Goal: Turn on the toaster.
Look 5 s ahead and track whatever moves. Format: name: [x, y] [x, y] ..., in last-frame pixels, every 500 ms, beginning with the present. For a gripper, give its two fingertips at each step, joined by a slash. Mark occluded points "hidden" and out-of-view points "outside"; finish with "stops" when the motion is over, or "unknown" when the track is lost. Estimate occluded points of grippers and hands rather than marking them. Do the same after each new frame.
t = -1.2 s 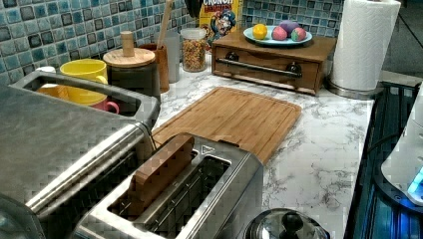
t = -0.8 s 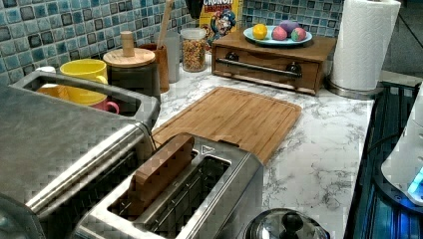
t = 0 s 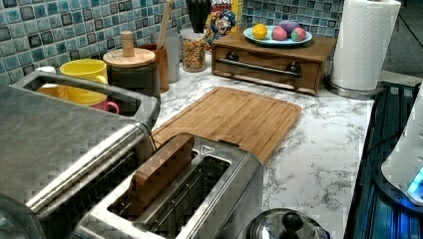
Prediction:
brown toy bread slice: [162, 180] [162, 180] [162, 180] [162, 180] [162, 180] [162, 180] [162, 180] [162, 180] [162, 183] [161, 189] [161, 194]
black robot gripper: [198, 32]/[201, 31] [202, 36]/[205, 34] [212, 54]/[215, 52] [235, 93]/[237, 91] [255, 124]/[257, 122] [249, 129]/[251, 127] [243, 121]/[245, 119] [245, 143]/[247, 141] [237, 151]/[240, 149] [233, 161]/[235, 159] [230, 168]/[233, 166]

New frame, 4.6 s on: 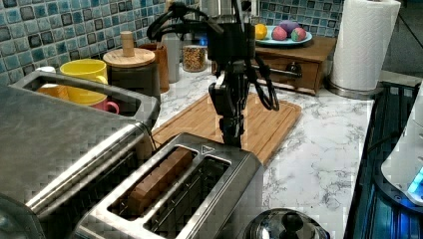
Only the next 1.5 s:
brown toy bread slice: [161, 191] [160, 194] [160, 198] [159, 201]
black robot gripper: [232, 164]/[235, 162] [230, 169]/[232, 167] [227, 174]/[230, 172] [225, 179]/[228, 177]

